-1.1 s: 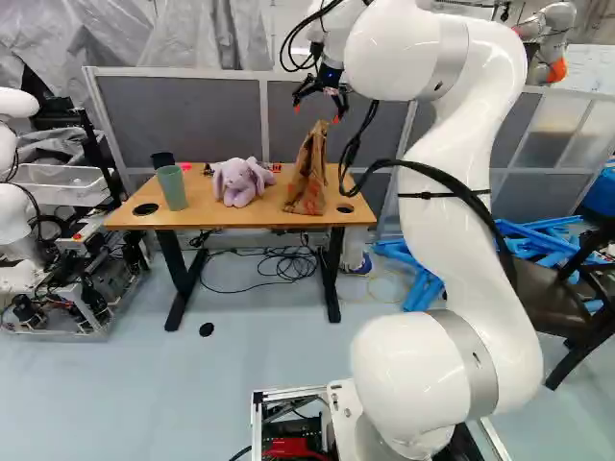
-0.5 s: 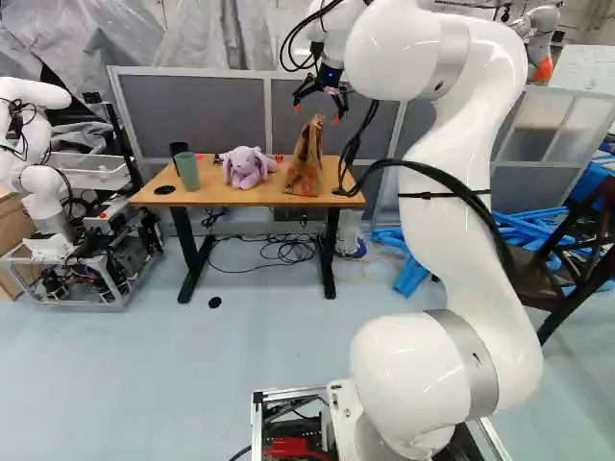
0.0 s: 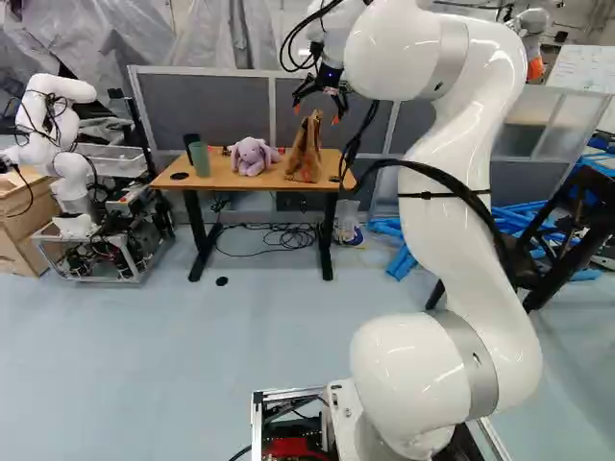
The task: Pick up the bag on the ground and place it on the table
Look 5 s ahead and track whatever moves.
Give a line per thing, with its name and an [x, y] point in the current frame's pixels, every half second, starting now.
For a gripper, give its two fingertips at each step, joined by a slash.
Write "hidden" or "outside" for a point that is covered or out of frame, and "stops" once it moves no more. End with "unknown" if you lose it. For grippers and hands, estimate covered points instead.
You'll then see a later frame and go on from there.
robot's right gripper: [299, 115]/[333, 125] [299, 115]/[333, 125] [299, 115]/[333, 125] [299, 116]/[333, 126] [300, 118]/[334, 128] [302, 123]/[335, 132] [304, 131]/[338, 139] [307, 143]/[342, 149] [311, 160]/[347, 164] [314, 176]/[351, 179] [316, 191]/[356, 191]

